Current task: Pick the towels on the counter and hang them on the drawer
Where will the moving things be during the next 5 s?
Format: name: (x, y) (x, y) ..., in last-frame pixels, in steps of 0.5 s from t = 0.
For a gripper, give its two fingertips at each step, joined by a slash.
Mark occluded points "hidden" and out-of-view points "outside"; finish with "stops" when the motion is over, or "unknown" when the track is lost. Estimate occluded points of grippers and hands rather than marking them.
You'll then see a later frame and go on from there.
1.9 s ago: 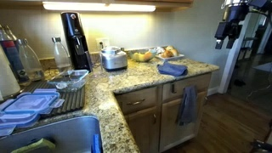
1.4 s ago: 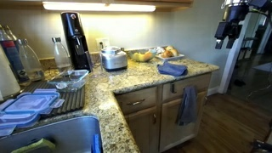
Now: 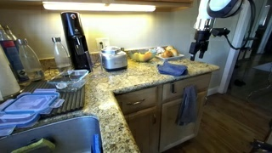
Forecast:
gripper: (200, 58)/(193, 60) (198, 56)/(191, 58) (189, 57)/(181, 59) (181, 62)/(172, 64) (178, 64)/(169, 67) (175, 67)/(170, 69) (174, 67)/(173, 67) (175, 63)/(170, 64) (177, 58)/(168, 60) (175, 61)/(166, 63) (174, 63)/(168, 65)

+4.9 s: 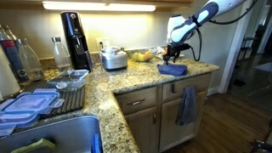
blue pot holder: (173, 69) (173, 69) (173, 69) (172, 66) (173, 64) (172, 65) (172, 65) (174, 66) (184, 69) (189, 76) (191, 82)
gripper: (174, 63)/(167, 65) (172, 64)/(170, 64) (170, 64)/(169, 64) (169, 56)/(168, 56) (170, 51)/(169, 51) (169, 52)/(168, 52) (169, 52)/(168, 53) (171, 53)/(170, 53) (181, 54)/(180, 54) (187, 65)/(186, 65) (187, 67)/(186, 68)

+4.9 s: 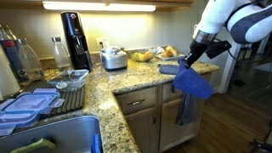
blue pot holder: (191, 82) (192, 86) (193, 90) (193, 94) (192, 97) (191, 100) (190, 101) (189, 105) (187, 107) (185, 109) (184, 111)
gripper: (187, 67)/(186, 68) (187, 68)/(186, 68) (190, 74)/(189, 75) (188, 82)/(187, 82) (185, 86)/(184, 87) (185, 88)/(185, 89) (186, 89)/(185, 90) (184, 94)/(184, 95) (183, 96)/(182, 97) (183, 99)/(183, 99) (183, 100)/(183, 101)

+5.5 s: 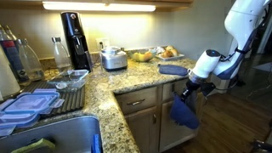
blue pot holder: (183, 113) (172, 111) stops
gripper: (183, 100)/(182, 101) (188, 101)/(184, 104) (197, 100)/(192, 106) (201, 98)/(197, 105) (197, 89)/(192, 96) (193, 75)/(187, 81) (193, 58)/(186, 63) (189, 58)/(182, 62) (188, 58)/(181, 62) (182, 59)/(175, 63) (177, 62)/(172, 66)

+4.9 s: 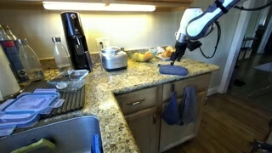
blue pot holder: (173, 70) (173, 70) (173, 70) (173, 70) (173, 70) (173, 68) (175, 68) (180, 69) (185, 72) (186, 75) (192, 82)
gripper: (178, 61)/(172, 65) (176, 63)/(171, 67) (173, 65)/(168, 69) (171, 65)/(166, 68) (169, 67)/(166, 69) (168, 66)/(167, 66) (170, 60)/(169, 60) (177, 61)/(176, 62) (179, 62)/(179, 63) (180, 64)/(179, 64) (186, 70)/(185, 71)

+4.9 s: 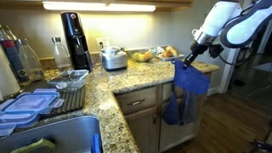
blue pot holder: (191, 79) (195, 88) (196, 88) (198, 93) (199, 98) (200, 103) (195, 105) (191, 106) (189, 107) (188, 107) (189, 109)
gripper: (184, 68)/(183, 68) (188, 77)/(188, 78) (190, 77)/(189, 77) (191, 77)/(190, 78) (192, 82)/(192, 83) (194, 92)/(194, 93) (193, 99)/(193, 100) (186, 96)/(185, 97) (185, 97)/(184, 98) (184, 98)/(184, 99) (186, 101)/(185, 101)

